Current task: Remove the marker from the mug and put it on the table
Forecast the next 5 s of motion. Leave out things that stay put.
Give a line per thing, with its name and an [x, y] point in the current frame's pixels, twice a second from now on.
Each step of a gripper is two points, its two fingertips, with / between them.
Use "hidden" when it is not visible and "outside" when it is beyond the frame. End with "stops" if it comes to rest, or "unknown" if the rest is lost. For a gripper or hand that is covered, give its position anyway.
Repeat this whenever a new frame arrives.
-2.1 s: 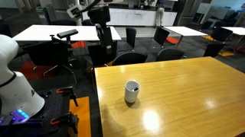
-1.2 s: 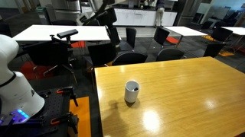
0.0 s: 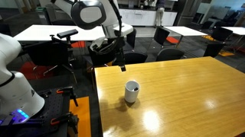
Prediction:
gripper: [125, 70]/[124, 62] [125, 71]/[124, 63] [126, 77]/[125, 69] [130, 82]/[130, 73] [132, 85]/[131, 76] [134, 86]/[133, 79] [134, 87]/[134, 82] [135, 89]/[134, 84] [135, 90]/[135, 85] [136, 90]/[136, 85] [136, 89]/[136, 87]

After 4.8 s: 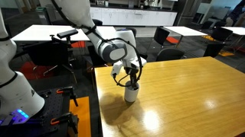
white marker with dark cap: [132, 93] [132, 93] [132, 91] [133, 85] [135, 82] [136, 87] [132, 96] [130, 105] [133, 110] [134, 115] [136, 119]
gripper: [136, 90]/[136, 86] [136, 89]/[136, 87] [136, 87]/[136, 85] [137, 81]/[136, 79] [139, 76]/[139, 74] [143, 80]/[143, 77] [136, 93]/[137, 90] [136, 102]/[137, 99] [142, 108]/[143, 105] [143, 113]/[143, 110] [145, 116]/[144, 113]

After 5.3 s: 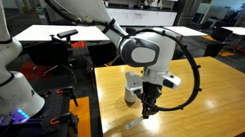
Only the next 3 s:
white marker with dark cap: [136, 122] [139, 124] [141, 126] [144, 126] [147, 127] [146, 126] [145, 125]
gripper: [146, 118]/[145, 115] [148, 120]/[146, 116] [150, 120]/[147, 117] [152, 117]/[146, 112] [158, 117]/[142, 107] [154, 111]/[140, 98] [147, 106]/[139, 93]

